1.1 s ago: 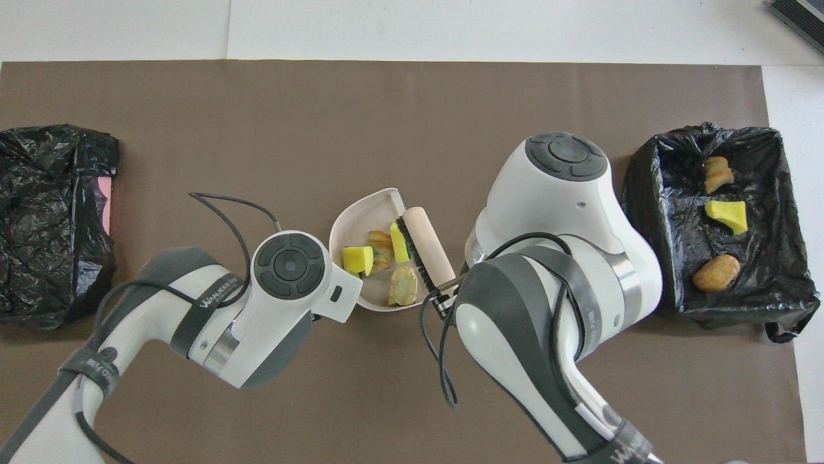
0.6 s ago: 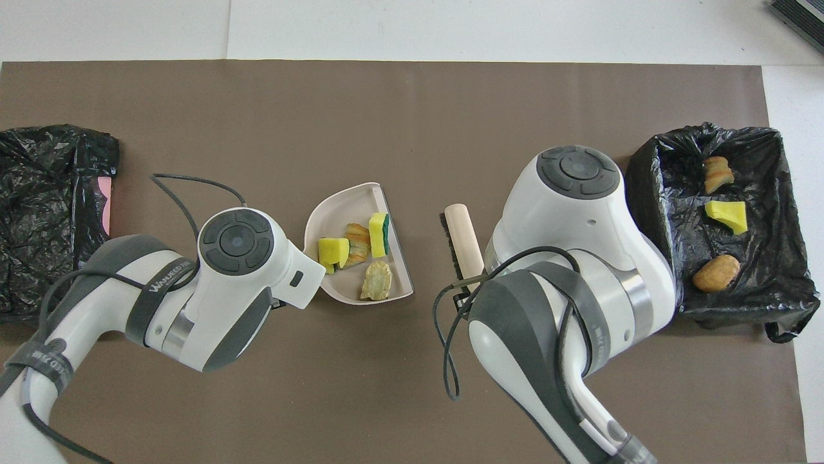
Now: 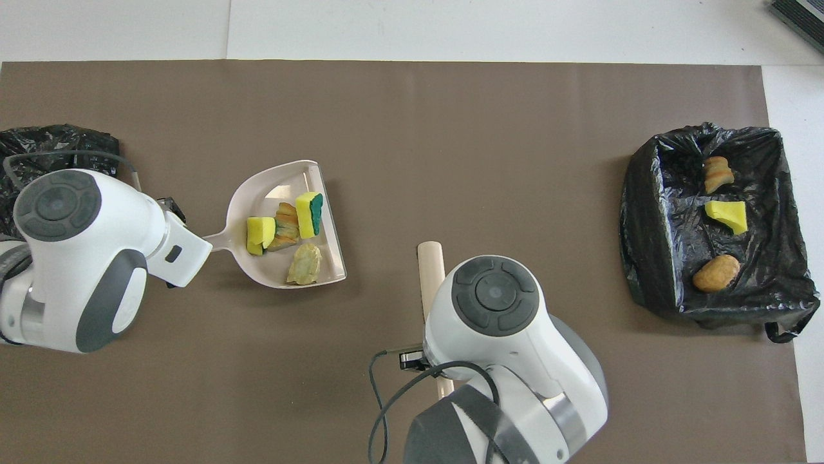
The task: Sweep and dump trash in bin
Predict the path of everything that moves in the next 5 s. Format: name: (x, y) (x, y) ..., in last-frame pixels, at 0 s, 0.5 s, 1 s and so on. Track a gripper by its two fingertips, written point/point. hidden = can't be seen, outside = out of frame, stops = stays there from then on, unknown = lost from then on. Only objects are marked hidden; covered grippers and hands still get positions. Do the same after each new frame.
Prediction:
beige dustpan: (274, 228) (156, 224) (29, 222) (3, 267) hidden hidden hidden (23, 177) (115, 145) (223, 134) (325, 139)
beige hand brush: (436, 320) (404, 338) (372, 352) (366, 360) (367, 372) (372, 375) stops
yellow and green sponge piece: (309, 214) (180, 210) (39, 207) hidden (9, 239) (11, 247) stops
brown croissant piece: (285, 226) (160, 230) (25, 238) hidden hidden hidden hidden hidden hidden hidden hidden
pale bread piece: (304, 264) (182, 263) (50, 263) hidden hidden (4, 293) (11, 297) stops
robot's left gripper: (192, 255)/(188, 238) (82, 249)/(78, 231) outside outside outside outside outside outside (48, 213)/(31, 199) (194, 202)/(175, 196) (323, 201)/(305, 199)
robot's right gripper: (450, 363)/(435, 364) (406, 389)/(390, 390) (374, 385)/(360, 385) (371, 383)/(357, 383) (369, 399)/(356, 400) (385, 384)/(336, 388) (442, 336)/(384, 343) (542, 272)/(483, 290) (661, 228)/(598, 238) (759, 216)/(689, 219) (806, 228)/(732, 226)

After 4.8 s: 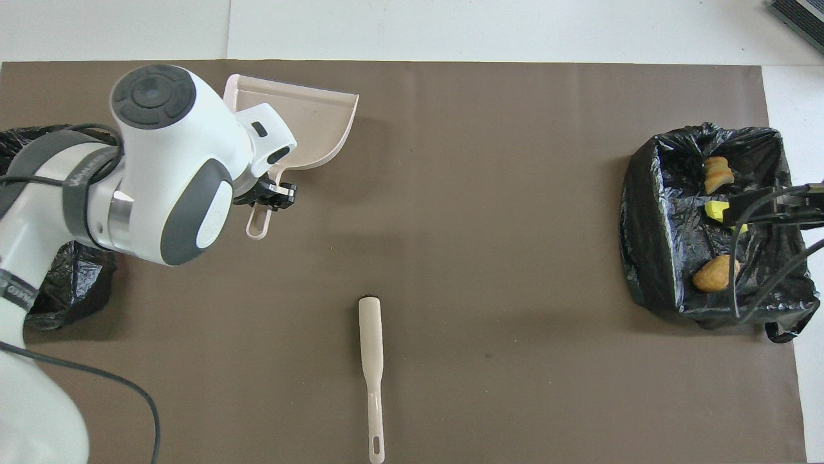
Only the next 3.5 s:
beige dustpan: (288, 134) (358, 146) (379, 156) (382, 160) stops
robot's left gripper: (276, 203)/(259, 200) (368, 208)/(351, 207) (387, 214)/(371, 214) (393, 220)/(361, 219) (364, 183)/(310, 184) (191, 178)/(123, 174) (38, 208)/outside (29, 218)/outside
robot's right gripper: (800, 220)/(728, 217) (810, 235)/(736, 232) (806, 235)/(732, 233) (803, 235)/(728, 233) (803, 235)/(729, 233) (810, 235)/(735, 233) (810, 235)/(735, 233) (802, 242)/(728, 240)

